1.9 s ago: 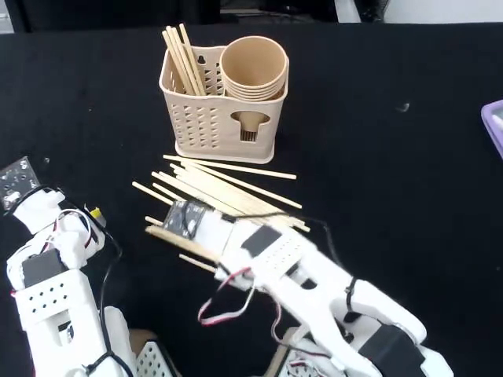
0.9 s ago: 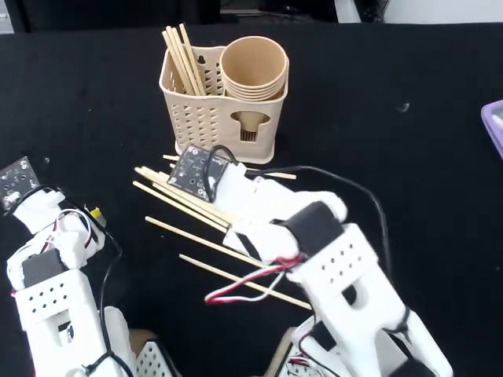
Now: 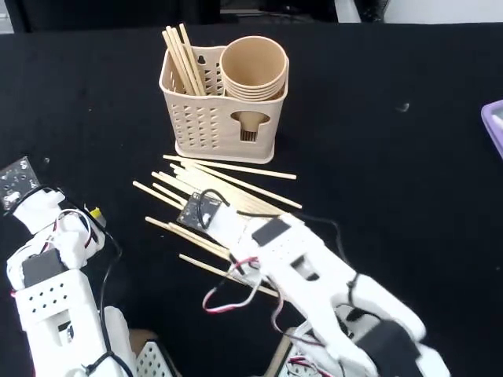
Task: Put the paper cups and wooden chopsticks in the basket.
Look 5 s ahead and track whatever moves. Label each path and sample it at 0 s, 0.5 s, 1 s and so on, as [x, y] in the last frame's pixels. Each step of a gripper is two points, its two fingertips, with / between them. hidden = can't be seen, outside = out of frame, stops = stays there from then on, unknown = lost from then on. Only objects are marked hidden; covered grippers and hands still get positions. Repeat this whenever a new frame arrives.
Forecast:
wooden chopstick: [233, 254] [228, 252] [215, 247] [203, 261] [203, 194] [179, 101] [162, 48] [165, 45] [176, 62] [182, 79] [182, 79]
wooden chopstick: [233, 256] [219, 252] [214, 253] [204, 265] [202, 198] [176, 104] [160, 50] [162, 49] [174, 75] [194, 104] [194, 104]
wooden chopstick: [244, 253] [240, 249] [230, 253] [220, 262] stops
right gripper: [234, 259]/[240, 250] [227, 257]/[238, 237] [223, 258]/[230, 247] [217, 271]/[222, 262] [211, 206]/[217, 199] [187, 124]/[198, 117] [165, 64]/[177, 58] [161, 41]/[175, 35] [176, 67]/[195, 57] [189, 161]/[209, 146] [217, 272]/[230, 251]

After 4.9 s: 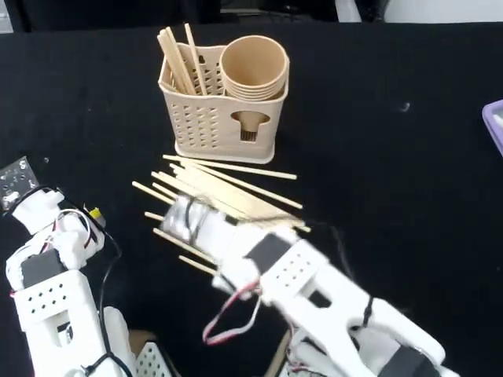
wooden chopstick: [219, 264] [219, 264] [216, 270] [213, 228] [205, 117] [186, 42] [181, 35] [190, 62] [193, 75] stops
wooden chopstick: [245, 285] [245, 285] [243, 288] [233, 243] [212, 132] [190, 56] [184, 47] [188, 65] [189, 75] stops
wooden chopstick: [195, 215] [195, 215] [195, 215] [195, 215] [195, 215] [195, 215] [195, 215] [195, 215] [195, 215] [193, 217] [195, 228]
wooden chopstick: [214, 205] [214, 205] [214, 205] [214, 205] [214, 205] [214, 205] [214, 205] [214, 205] [214, 205] [211, 208] [211, 223]
right gripper: [218, 271]/[231, 250] [212, 278]/[224, 255] [210, 279]/[217, 264] [215, 237]/[220, 228] [200, 118]/[213, 110] [169, 23]/[185, 19] [164, 18]/[180, 13] [183, 41]/[206, 31] [211, 152]/[233, 135] [222, 234]/[238, 212] [224, 250]/[236, 230]

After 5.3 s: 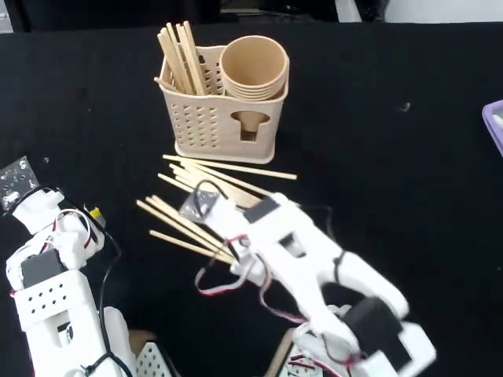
wooden chopstick: [216, 255] [209, 247] stops
wooden chopstick: [198, 239] [217, 244] stops
wooden chopstick: [207, 236] [234, 243] [240, 245] [241, 245] [232, 222] [202, 150] [190, 91] [184, 51] [187, 69] [192, 77] [192, 77]
wooden chopstick: [211, 235] [213, 226] [214, 224] [213, 225] [204, 199] [181, 117] [175, 62] [174, 28] [177, 51] [188, 74] [188, 74]
left gripper: [88, 218]/[97, 210] [88, 218]/[97, 210] [88, 218]/[97, 210] [88, 218]/[97, 210] [88, 218]/[97, 210] [88, 218]/[97, 210] [88, 218]/[97, 210] [88, 218]/[97, 210] [88, 218]/[97, 210] [91, 219]/[101, 212] [106, 224]/[127, 217]
right gripper: [226, 258]/[237, 240] [247, 252]/[260, 234] [230, 243]/[243, 225] [217, 238]/[227, 224] [209, 213]/[216, 204] [191, 144]/[200, 137] [169, 65]/[183, 62] [153, 5]/[171, 2] [168, 46]/[188, 30] [205, 137]/[230, 124] [285, 202]/[307, 192]

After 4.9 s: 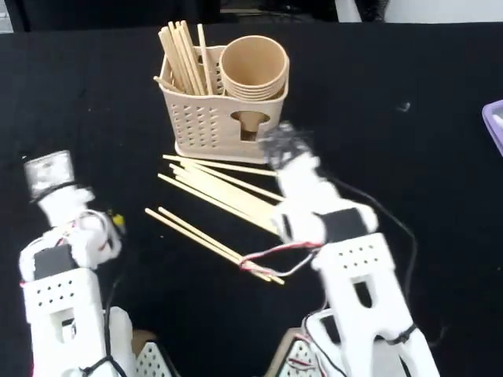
wooden chopstick: [207, 245] [207, 245] [207, 245] [202, 251] [193, 261] [185, 270] [159, 267] [150, 267] [152, 268] [151, 268] [145, 265]
wooden chopstick: [221, 245] [221, 245] [221, 245] [213, 251] [199, 260] [186, 269] [160, 267] [155, 267] [162, 270] [158, 271] [149, 266]
left gripper: [101, 224]/[119, 218] [130, 227]/[159, 216] [150, 223]/[182, 205] [156, 220]/[182, 202] [157, 220]/[174, 209] [157, 220]/[165, 216] [141, 222]/[150, 219] [136, 229]/[149, 226] [137, 238]/[157, 235] [141, 241]/[153, 238] [139, 234]/[148, 232]
right gripper: [277, 196]/[299, 185] [319, 224]/[341, 221] [336, 236]/[358, 235] stops

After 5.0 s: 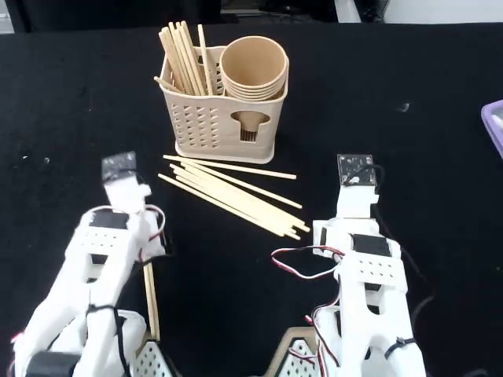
wooden chopstick: [145, 265] [69, 124] [86, 42] [157, 29] [186, 29] [187, 54] [207, 106] stops
wooden chopstick: [149, 266] [76, 127] [91, 41] [161, 28] [190, 29] [191, 54] [211, 108] stops
wooden chopstick: [221, 205] [221, 205] [221, 205] [221, 205] [221, 205] [221, 205] [221, 205] [221, 205] [221, 205] [218, 212] [229, 247]
wooden chopstick: [237, 208] [237, 208] [237, 208] [237, 208] [237, 208] [237, 208] [237, 208] [237, 208] [237, 208] [234, 215] [224, 228]
wooden chopstick: [232, 199] [232, 199] [232, 199] [232, 199] [232, 199] [232, 199] [232, 199] [232, 199] [232, 199] [220, 195] [217, 197]
left gripper: [139, 234]/[148, 232] [64, 118]/[75, 112] [86, 47]/[105, 38] [148, 15]/[165, 11] [175, 4]/[190, 2] [161, 27]/[187, 26] [116, 68]/[138, 65] [106, 225]/[122, 221] [110, 231]/[125, 226] stops
right gripper: [336, 236]/[358, 235] [336, 236]/[358, 235] [336, 236]/[358, 235] [336, 236]/[358, 235] [336, 236]/[358, 235] [336, 236]/[358, 235] [336, 236]/[358, 235] [316, 220]/[336, 214] [256, 226]/[271, 211] [253, 237]/[265, 222] [256, 262]/[267, 248]

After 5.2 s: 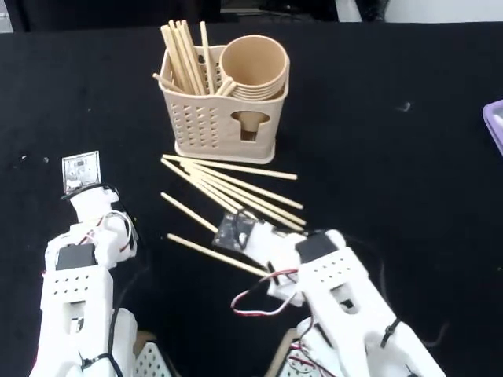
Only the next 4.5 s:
wooden chopstick: [234, 262] [232, 260] [232, 259] [231, 258] [231, 258] [232, 257] [217, 200] [199, 128] [187, 77] [181, 57]
wooden chopstick: [219, 233] [219, 232] [217, 235] [209, 243] [209, 243] [208, 244] [200, 184] [190, 109] [181, 58] [175, 41]
left gripper: [110, 231]/[125, 226] [110, 231]/[125, 226] [110, 231]/[125, 226] [110, 231]/[125, 226] [107, 231]/[121, 226] [91, 234]/[103, 226] [88, 234]/[99, 226] stops
right gripper: [258, 272]/[267, 258] [239, 260]/[249, 244] [222, 256]/[231, 240] [220, 253]/[229, 239] [213, 250]/[223, 234] [205, 249]/[210, 240] [193, 188]/[201, 179] [179, 112]/[193, 102] [168, 56]/[183, 46] [158, 31]/[173, 23]

